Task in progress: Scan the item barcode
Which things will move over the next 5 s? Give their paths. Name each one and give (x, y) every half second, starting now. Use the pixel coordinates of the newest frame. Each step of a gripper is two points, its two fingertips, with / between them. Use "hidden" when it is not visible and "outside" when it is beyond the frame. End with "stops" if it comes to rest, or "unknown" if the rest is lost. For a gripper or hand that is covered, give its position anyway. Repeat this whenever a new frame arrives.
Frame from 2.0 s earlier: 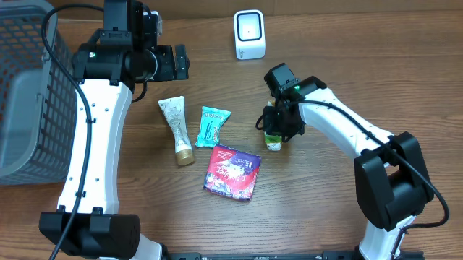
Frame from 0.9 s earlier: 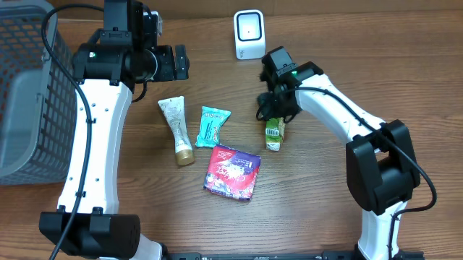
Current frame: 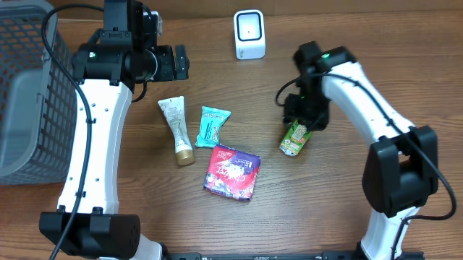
green drink pouch: (300, 133) (300, 133) (303, 135) (308, 140) (305, 139) (290, 134) (285, 133) (267, 130) (249, 127) (251, 129) (272, 135)
robot's right gripper: (283, 127)/(304, 131) (279, 126)/(301, 131) (278, 132)/(299, 134) (301, 141)/(305, 141) (294, 137)/(294, 137) (273, 121)/(295, 119) (270, 138)/(287, 132) (286, 142)/(294, 138) (280, 137)/(280, 137) (252, 134)/(252, 134) (288, 134)/(306, 141)

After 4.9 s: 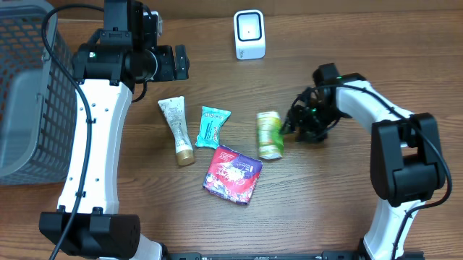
green drink pouch: (270, 135) (276, 135) (279, 133) (277, 129) (272, 130) (272, 130) (272, 130) (270, 131) (284, 134) (290, 102) (291, 60)
robot's right gripper: (280, 134)/(295, 140) (269, 131)/(292, 134) (272, 135)/(288, 138) (275, 132)/(279, 133) (277, 127)/(284, 130) (267, 118)/(284, 125) (270, 111)/(283, 117) (273, 117)/(276, 118) (287, 123)/(287, 123) (286, 102)/(286, 102) (294, 47)/(294, 47)

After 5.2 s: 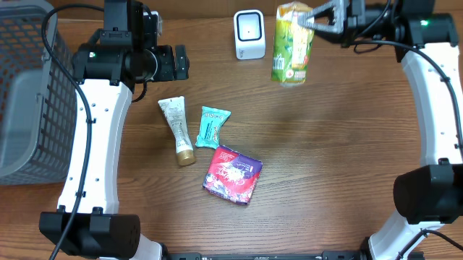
green drink pouch: (292, 44) (278, 38) (266, 32) hidden (271, 3) (260, 10) (250, 16) (244, 19) (247, 14) hidden hidden
robot's right gripper: (299, 23)/(299, 23) (300, 8)/(300, 8) (276, 20)/(276, 20) outside (252, 8)/(252, 8) (235, 11)/(235, 11) (233, 25)/(233, 25) (234, 24)/(234, 24) (239, 20)/(239, 20) outside (417, 88)/(417, 88)

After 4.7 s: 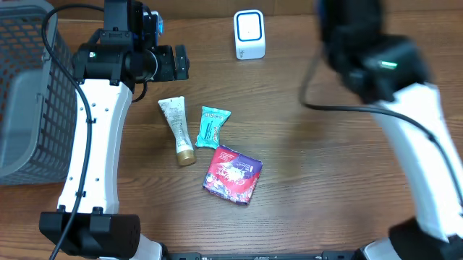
green drink pouch: hidden (383, 115) (387, 123) (392, 130) stops
red and purple packet: (232, 175) (232, 175) (232, 175) (232, 175) (232, 175) (232, 175) (238, 169) (251, 154) (262, 142) stops
robot's left gripper: (147, 67)/(185, 63) (147, 67)/(185, 63) (147, 67)/(185, 63) (147, 67)/(185, 63) (145, 62)/(184, 59) (125, 41)/(167, 36) stops
robot's right gripper: (365, 8)/(365, 8) (410, 102)/(410, 102) (404, 96)/(402, 130) (356, 85)/(387, 110) (260, 132)/(294, 140) (225, 182)/(259, 180) (254, 169)/(289, 170) (281, 127)/(310, 131) (244, 117)/(273, 121) (253, 147)/(281, 151) (260, 135)/(289, 140)

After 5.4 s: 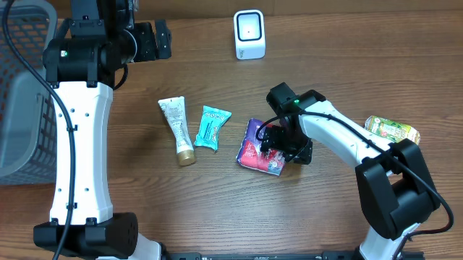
red and purple packet: (263, 147) (291, 131) (318, 121) (328, 130) (314, 132) (310, 133) (297, 139) (281, 147) (278, 151) (294, 148) (310, 145)
robot's right gripper: (267, 154)/(295, 161) (286, 154)/(287, 154) (335, 129)/(335, 129) (338, 132)/(338, 132) (315, 137)/(315, 137) (313, 136)/(313, 136) (293, 147)/(298, 145) (243, 165)/(249, 163) (232, 124)/(247, 123) (235, 153)/(249, 153) (275, 140)/(287, 138)

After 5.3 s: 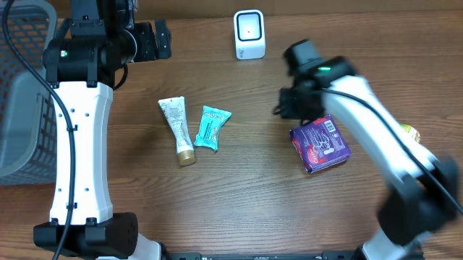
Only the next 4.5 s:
red and purple packet: (320, 144) (320, 144) (320, 144) (315, 138) (307, 129) (302, 123) (297, 113) (289, 100) (277, 93) (265, 91)
robot's right gripper: (283, 114)/(296, 115) (333, 152)/(337, 154) (346, 166)/(347, 166) (331, 120)/(336, 123) (329, 104)/(347, 121) (310, 125)/(324, 136) (303, 129)/(305, 131) (305, 118)/(307, 120) (279, 97)/(281, 97) (284, 91)/(285, 91)

